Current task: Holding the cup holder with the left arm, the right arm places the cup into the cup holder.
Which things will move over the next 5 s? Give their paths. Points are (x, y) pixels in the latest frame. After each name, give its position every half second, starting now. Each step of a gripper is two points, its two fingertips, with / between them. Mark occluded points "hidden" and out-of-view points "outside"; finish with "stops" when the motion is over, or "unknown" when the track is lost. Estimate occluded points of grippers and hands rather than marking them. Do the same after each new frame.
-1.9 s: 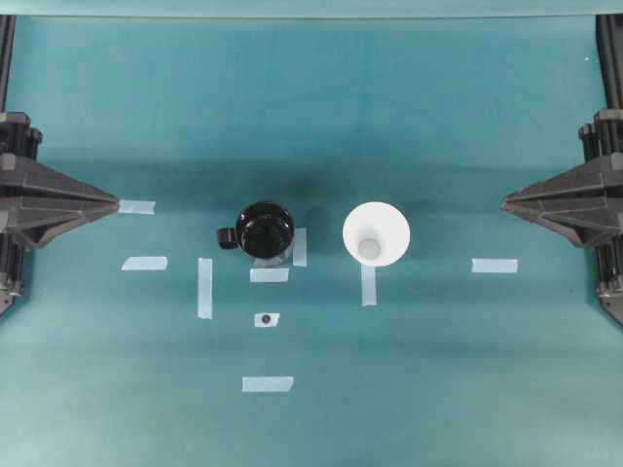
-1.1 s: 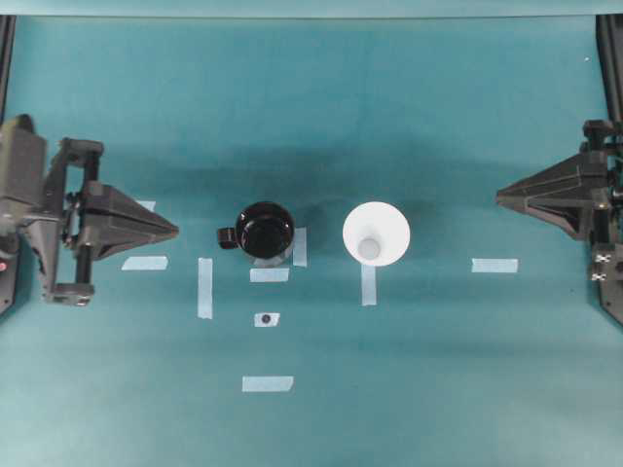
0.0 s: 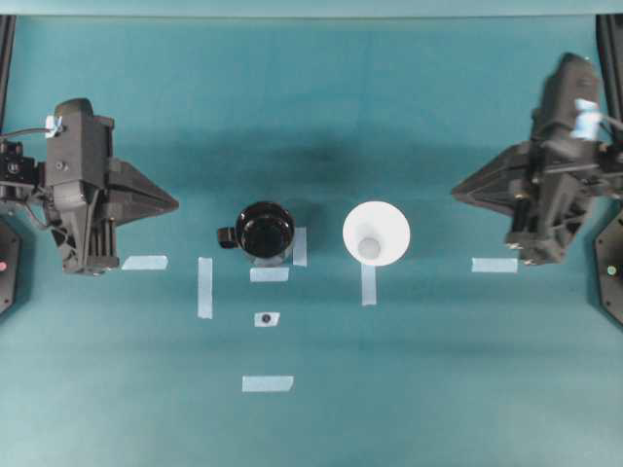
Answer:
robot's left gripper: (177, 203)/(177, 206) (188, 207)/(188, 209) (206, 216)/(205, 218) (214, 216)/(214, 218) (216, 198)/(215, 240) (228, 210)/(229, 272) (236, 216)/(237, 276) (235, 211)/(238, 269) stops
robot's right gripper: (459, 196)/(460, 194) (422, 198)/(422, 195) (393, 201)/(394, 198) (385, 204)/(386, 198) (378, 225)/(387, 175) (375, 233)/(385, 172) (375, 237)/(387, 178) (372, 237)/(385, 181) stops

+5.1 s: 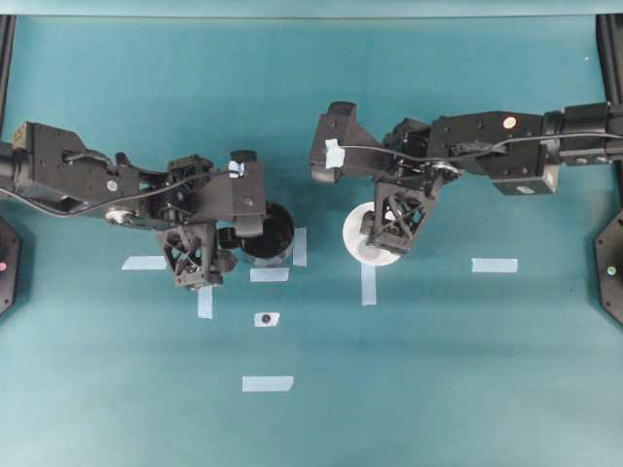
black cup holder with handle: (264, 233) (264, 233) (265, 229) (266, 233) (273, 233) (283, 229) (292, 224) (301, 219) (311, 213) (324, 211) (331, 211)
white paper cup: (376, 234) (376, 234) (384, 230) (383, 234) (385, 240) (390, 233) (397, 224) (394, 204) (385, 185) (361, 189) (350, 198)
robot's left gripper: (236, 209)/(240, 267) (236, 212)/(239, 266) (238, 231)/(239, 246) (238, 237)/(239, 251) (243, 235)/(243, 250) (251, 231)/(251, 246) (260, 226)/(260, 242) (270, 222)/(271, 238) (282, 217)/(282, 233) (295, 214)/(296, 230) (301, 212)/(301, 229)
robot's right gripper: (368, 234)/(381, 182) (370, 230)/(381, 186) (383, 220)/(386, 206) (381, 223)/(383, 215) (380, 225)/(381, 221) (392, 220)/(393, 217) (397, 209)/(398, 206) (400, 195)/(401, 192) (381, 169)/(383, 166) (356, 174)/(358, 171) (347, 181)/(348, 178)

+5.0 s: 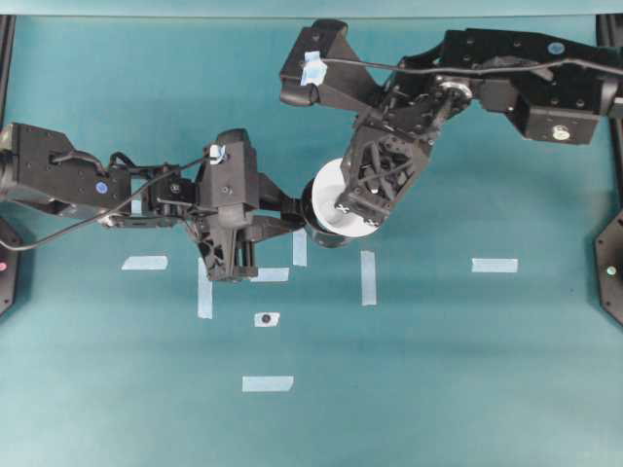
black cup holder with handle: (331, 211) (333, 216) (334, 220) (334, 220) (335, 224) (335, 227) (333, 237) (336, 241) (337, 243) (331, 244) (325, 244)
white paper cup: (349, 198) (349, 200) (347, 204) (343, 211) (351, 214) (350, 216) (351, 228) (353, 233) (353, 233) (344, 235) (334, 237)
robot's left gripper: (301, 212)/(301, 229) (301, 218)/(302, 235) (301, 220)/(302, 237) (303, 219)/(303, 236) (303, 219)/(304, 236) (303, 222)/(303, 238) (304, 233)/(304, 249) (305, 237)/(306, 253) (308, 241)/(308, 256) (296, 244)/(297, 259) (294, 246)/(295, 260)
robot's right gripper: (348, 182)/(349, 179) (349, 184)/(351, 181) (347, 188)/(348, 186) (343, 200)/(351, 181) (336, 214)/(354, 169) (347, 198)/(364, 150) (361, 201)/(378, 152) (370, 210)/(387, 164) stops

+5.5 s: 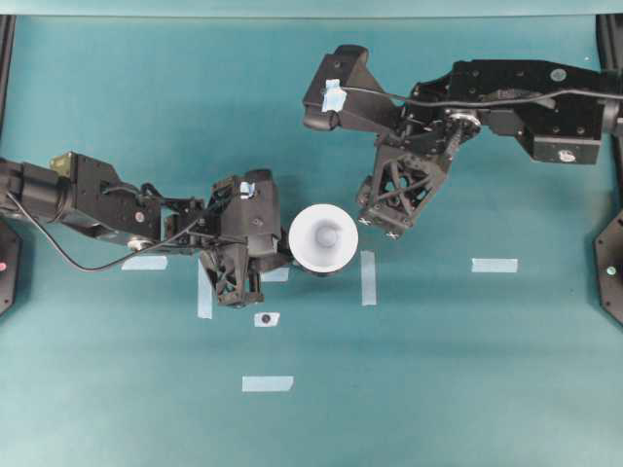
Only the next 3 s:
robot's left gripper: (293, 243)/(295, 264) (297, 227)/(299, 278) (295, 227)/(298, 279) (285, 223)/(287, 276) (277, 221)/(279, 274) (272, 221)/(274, 275) (271, 221)/(273, 274)

